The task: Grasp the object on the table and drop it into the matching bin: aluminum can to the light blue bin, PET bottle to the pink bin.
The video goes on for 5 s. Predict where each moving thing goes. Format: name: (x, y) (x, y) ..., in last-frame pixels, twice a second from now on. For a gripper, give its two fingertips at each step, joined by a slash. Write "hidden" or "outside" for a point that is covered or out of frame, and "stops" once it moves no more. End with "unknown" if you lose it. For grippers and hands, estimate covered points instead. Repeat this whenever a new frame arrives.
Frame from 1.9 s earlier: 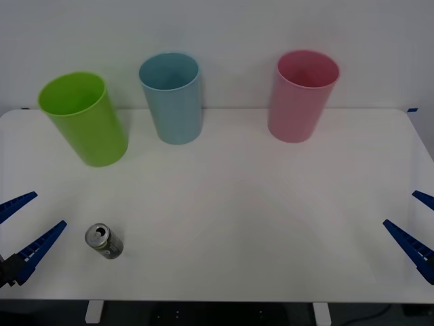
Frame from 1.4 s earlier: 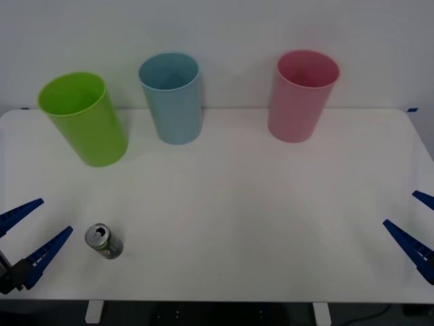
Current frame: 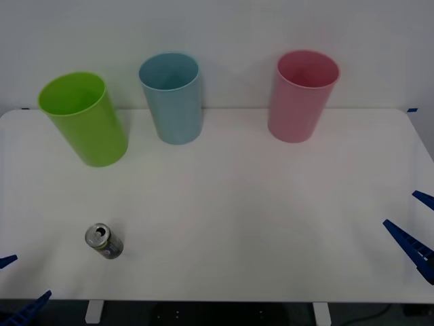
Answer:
black and green aluminum soda can: (104, 241) (104, 241) (104, 241) (104, 241) (104, 241) (104, 241) (104, 241) (104, 241) (104, 238) (108, 231) (102, 215)
robot's left gripper: (47, 293)/(16, 260) (63, 287)/(34, 258) (86, 283)/(56, 257) (104, 276)/(74, 254) (119, 263)/(90, 242) (127, 251)/(99, 231) (132, 246)/(103, 226) (133, 244)/(105, 224) (124, 237)/(112, 229) (122, 226)/(120, 225) (117, 211)/(115, 209)

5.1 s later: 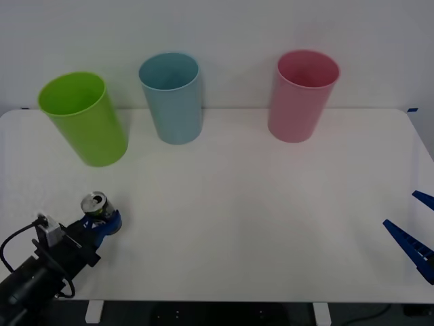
black and green aluminum soda can: (101, 213) (96, 184) (102, 152) (112, 118) (122, 85) (131, 51) (142, 35) (154, 28) (159, 25) (159, 25) hidden
robot's left gripper: (116, 208)/(114, 206) (108, 180)/(105, 178) (118, 145)/(116, 144) (128, 115)/(126, 114) (135, 81)/(133, 80) (145, 45)/(143, 44) (153, 31)/(151, 31) (164, 27)/(161, 27) (167, 25)/(164, 25) (173, 25)/(159, 24) (184, 28)/(146, 25)

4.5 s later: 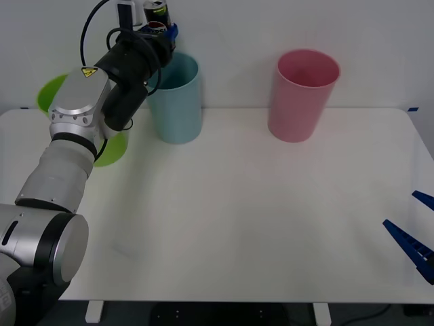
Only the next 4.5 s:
robot's left gripper: (173, 26)/(158, 24) (184, 28)/(146, 25) (176, 31)/(138, 29) (157, 46)/(119, 41) (139, 71)/(102, 61) (106, 100)/(69, 85) (74, 136)/(38, 117) (47, 175)/(13, 150) (42, 205)/(7, 178) (52, 223)/(20, 196)

